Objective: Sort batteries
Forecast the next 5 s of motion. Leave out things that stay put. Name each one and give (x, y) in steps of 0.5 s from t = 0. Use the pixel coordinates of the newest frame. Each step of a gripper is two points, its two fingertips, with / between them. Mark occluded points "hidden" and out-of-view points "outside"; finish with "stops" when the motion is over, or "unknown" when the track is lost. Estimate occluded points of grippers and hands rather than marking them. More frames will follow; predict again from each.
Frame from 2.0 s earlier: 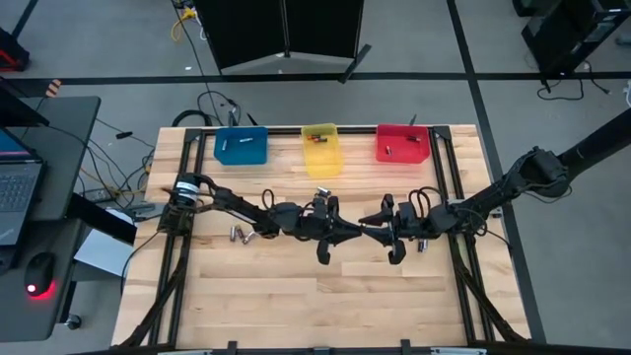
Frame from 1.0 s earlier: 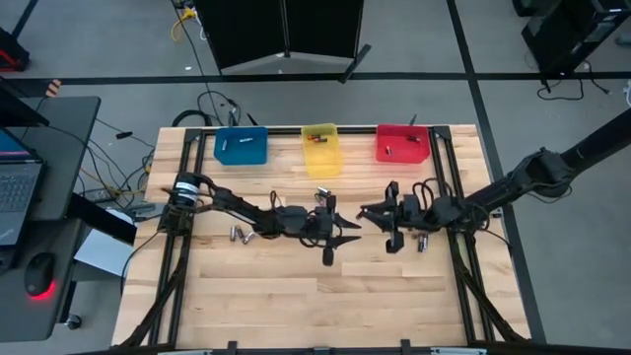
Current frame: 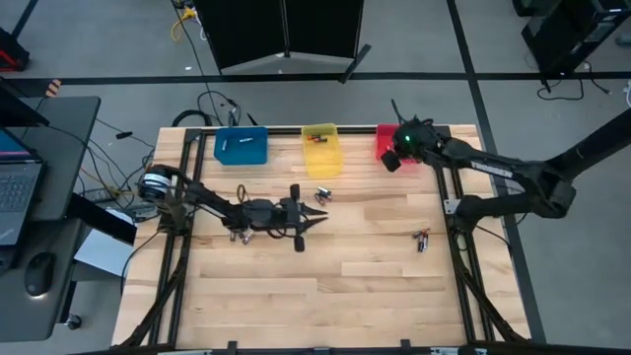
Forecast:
robot's left gripper: (328, 214)/(328, 218) (321, 212)/(321, 213) (321, 212)/(321, 213) (319, 213)/(319, 214) (298, 223)/(298, 224) (264, 230)/(264, 231) (254, 227)/(257, 234) (249, 230)/(253, 237) (258, 236)/(258, 239) (269, 177)/(270, 179) (251, 139)/(253, 140)
robot's right gripper: (395, 144)/(398, 143) (396, 137)/(399, 135) (400, 149)/(402, 147) (398, 144)/(408, 139) (392, 153)/(392, 153) (354, 186)/(354, 185) (348, 190)/(348, 189) (347, 192)/(348, 192) stops

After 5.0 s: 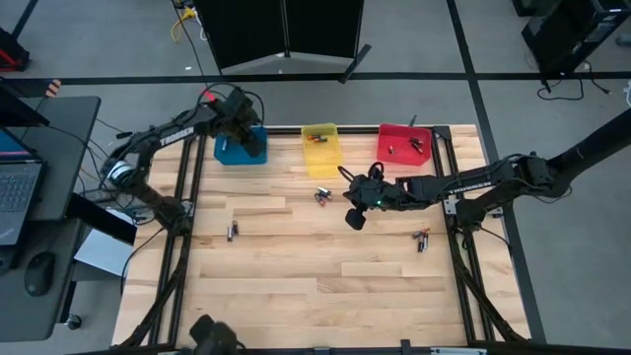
black and copper battery: (420, 245) (420, 245) (420, 245) (420, 245) (420, 245) (420, 245) (422, 245) (428, 247) (436, 252) (442, 253) (442, 253)
silver battery: (425, 242) (425, 242) (425, 242) (425, 242) (425, 242) (425, 242) (427, 242) (434, 244) (443, 248) stops
robot's left gripper: (251, 139)/(253, 140) (254, 142)/(256, 144) (252, 145)/(256, 148) (254, 135)/(258, 140) (274, 145)/(278, 150) (285, 182)/(288, 189) (286, 185)/(288, 192) (286, 185)/(288, 192) (290, 184)/(292, 191) (293, 191)/(294, 199) (293, 191)/(294, 199)
robot's right gripper: (344, 196)/(344, 195) (343, 195)/(343, 195) (343, 196)/(343, 195) (344, 197)/(345, 195) (368, 218)/(370, 213) (408, 238)/(409, 228) (418, 242)/(417, 232) (415, 239)/(415, 236) (348, 221)/(348, 218) (320, 163)/(322, 160) (321, 149)/(322, 147)

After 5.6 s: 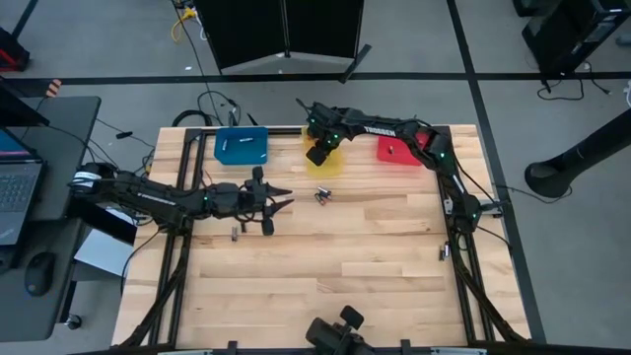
robot's left gripper: (293, 192)/(294, 200) (293, 193)/(294, 201) (293, 198)/(294, 206) (293, 203)/(294, 211) stops
robot's right gripper: (321, 151)/(322, 149) (319, 150)/(323, 144) (317, 170)/(317, 169) (326, 194)/(327, 191) (327, 198)/(331, 191) (327, 203)/(330, 195) (329, 203)/(332, 196) stops

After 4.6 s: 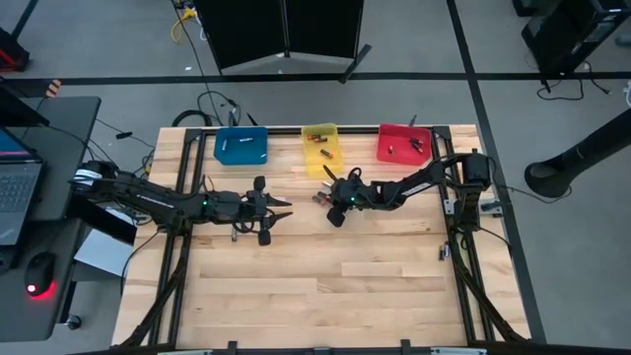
black and copper battery: (319, 200) (319, 200) (319, 200) (322, 196) (325, 191) (327, 187) stops
black battery: (324, 196) hidden hidden hidden hidden hidden (411, 148) stops
robot's right gripper: (328, 201)/(329, 198) (329, 200)/(330, 198) (380, 152)/(383, 151) (393, 147)/(396, 147) (392, 151)/(398, 150) (394, 149)/(402, 144) (404, 213)/(409, 205) (435, 260)/(438, 244) (444, 263)/(446, 244) stops

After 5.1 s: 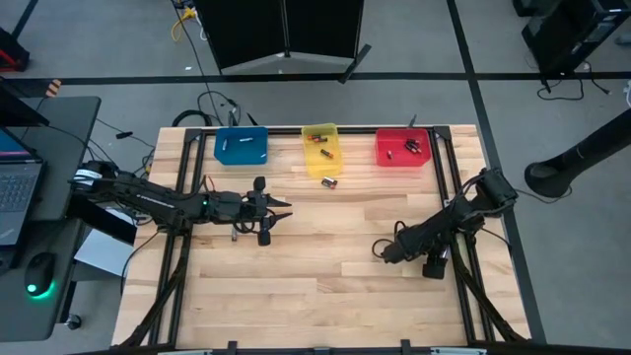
silver battery: (444, 252) (429, 262) (425, 271) hidden hidden hidden hidden (326, 238) stops
robot's left gripper: (292, 205)/(293, 213) (292, 205)/(293, 213) (294, 214)/(295, 221) (297, 218)/(298, 225) (297, 218)/(298, 225) (297, 217)/(298, 224) (304, 221)/(304, 229) (307, 225)/(306, 233) (311, 230)/(310, 241) (320, 231)/(319, 243) (324, 234)/(323, 243)
robot's right gripper: (446, 261)/(448, 247) (430, 270)/(431, 256) (394, 270)/(394, 263) (418, 283)/(418, 272) (428, 292)/(428, 281) (424, 286)/(424, 282) (354, 256)/(354, 253) (322, 239)/(322, 236) stops

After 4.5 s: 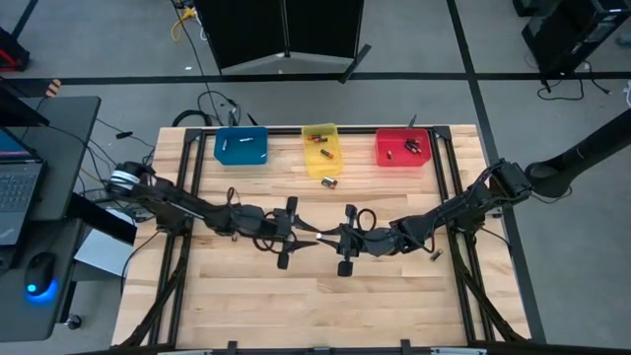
silver battery: (323, 237) (323, 237) (323, 237) (316, 230) (300, 203) hidden hidden hidden hidden hidden hidden
robot's left gripper: (320, 231)/(319, 243) (324, 234)/(323, 243) (324, 237)/(324, 241) (322, 234)/(321, 238) (294, 190)/(295, 193) (255, 142)/(257, 145) (247, 144)/(249, 145) (247, 150)/(249, 152) (249, 149)/(251, 151) (247, 145)/(253, 149) (244, 130)/(251, 134)
robot's right gripper: (317, 238)/(318, 234) (317, 238)/(318, 234) (317, 238)/(318, 234) (316, 243)/(319, 224) (321, 238)/(325, 221) stops

